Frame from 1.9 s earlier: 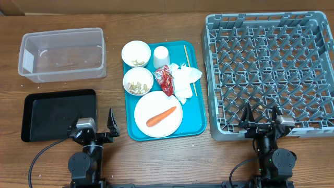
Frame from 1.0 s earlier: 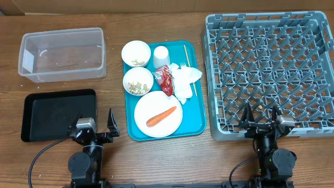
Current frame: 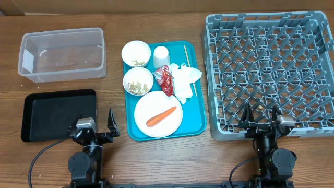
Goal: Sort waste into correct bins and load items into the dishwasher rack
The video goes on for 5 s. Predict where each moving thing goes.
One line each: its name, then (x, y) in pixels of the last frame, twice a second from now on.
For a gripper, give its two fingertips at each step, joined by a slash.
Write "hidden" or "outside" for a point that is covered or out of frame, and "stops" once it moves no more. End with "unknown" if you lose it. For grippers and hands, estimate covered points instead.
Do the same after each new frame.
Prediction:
orange carrot: (160, 117) (160, 117) (160, 117) (160, 117) (160, 117) (160, 117) (160, 117) (160, 117) (159, 117) (121, 97) (93, 100)
robot's left gripper: (82, 112)/(110, 109) (79, 104)/(109, 104) (77, 102)/(110, 106) (85, 97)/(120, 109) (117, 97)/(139, 106) (141, 114)/(165, 123) (147, 113)/(167, 126) (151, 108)/(166, 124) (156, 116)/(158, 118) (145, 94)/(149, 96) (57, 113)/(61, 110)

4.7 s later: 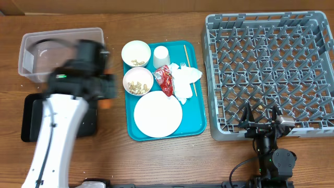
orange carrot: (106, 89) (84, 108) (69, 115) (73, 98) (73, 98) (73, 98) (73, 98) (73, 98) (73, 98) (73, 98) hidden
pink bowl: (138, 81) (138, 81) (138, 81) (138, 81) (138, 81) (138, 81) (138, 81) (137, 80) hidden hidden (83, 105)
robot's left gripper: (104, 89)/(109, 89) (54, 126)/(56, 122) (58, 132)/(65, 107) (96, 99)/(115, 86) (137, 88)/(158, 90) (140, 84)/(155, 86) (143, 86)/(154, 87) (147, 86)/(151, 86) (149, 84)/(149, 84) (131, 84)/(131, 84) (80, 97)/(80, 97)

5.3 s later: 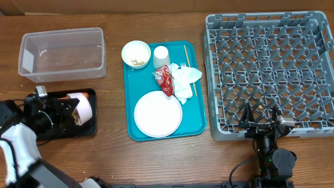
pink bowl: (79, 108) (72, 106) (68, 104) (77, 104) (107, 91) (133, 82) (139, 81) stops
robot's left gripper: (78, 100)/(78, 100) (70, 97)/(70, 97) (57, 100)/(57, 100) (64, 100)/(64, 100) (112, 85)/(112, 85) (149, 79)/(149, 79) (143, 82)/(152, 83) (135, 56)/(150, 58) (134, 56)/(150, 61) (139, 61)/(152, 66) (140, 61)/(148, 64)

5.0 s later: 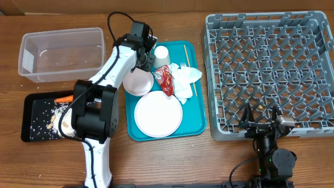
white bowl: hidden hidden (104, 55) (85, 74) (69, 103) (71, 104) (76, 100) (79, 100) (85, 98) (105, 89) hidden
robot's left gripper: (140, 61)/(148, 64) (147, 61)/(147, 61) (141, 36)/(141, 36) (89, 70)/(90, 70) (76, 93)/(76, 93) (70, 97)/(70, 97) (71, 93)/(71, 93) (66, 93)/(66, 93) (73, 96)/(73, 95) (117, 80)/(117, 80) (135, 41)/(135, 41)

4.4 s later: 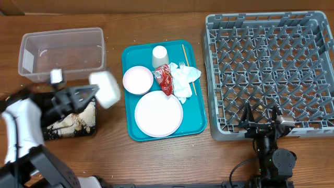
white bowl: (105, 89) hidden hidden hidden hidden (136, 54) stops
large crumpled white napkin: (182, 84) (182, 84) (182, 84) (182, 84) (182, 84) (182, 84) (182, 84) (182, 84) (182, 84) (183, 85) (184, 77)
small crumpled white napkin: (188, 74) (188, 74) (188, 74) (188, 74) (188, 74) (188, 74) (188, 74) (188, 74) (188, 74) (189, 76) (193, 68)
robot's left gripper: (103, 84)/(103, 84) (139, 51)/(139, 51) (136, 40)/(136, 40) (138, 52)/(153, 52) (135, 55)/(154, 55) (165, 68)/(185, 67) (175, 81)/(192, 80) (172, 80)/(187, 80) (176, 82)/(189, 82) (178, 85)/(181, 85) (183, 75)/(183, 75)

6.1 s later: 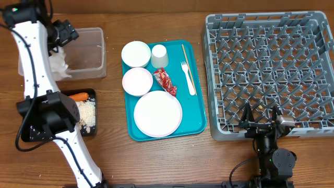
small crumpled white napkin: (55, 56) (85, 52) (81, 57) stops
red foil wrapper: (165, 81) (165, 81) (165, 81) (165, 81) (165, 81) (165, 81) (165, 81) (166, 81) (158, 76) (121, 57) (99, 45)
robot's left gripper: (53, 54)/(75, 39) (76, 38)/(98, 28) (69, 44)/(93, 33) (129, 54)/(154, 49) (160, 82)/(183, 77) (159, 90)/(181, 84) (161, 90)/(178, 85) (163, 88)/(175, 85) (171, 82)/(171, 82) (158, 55)/(158, 55) (60, 53)/(77, 38)

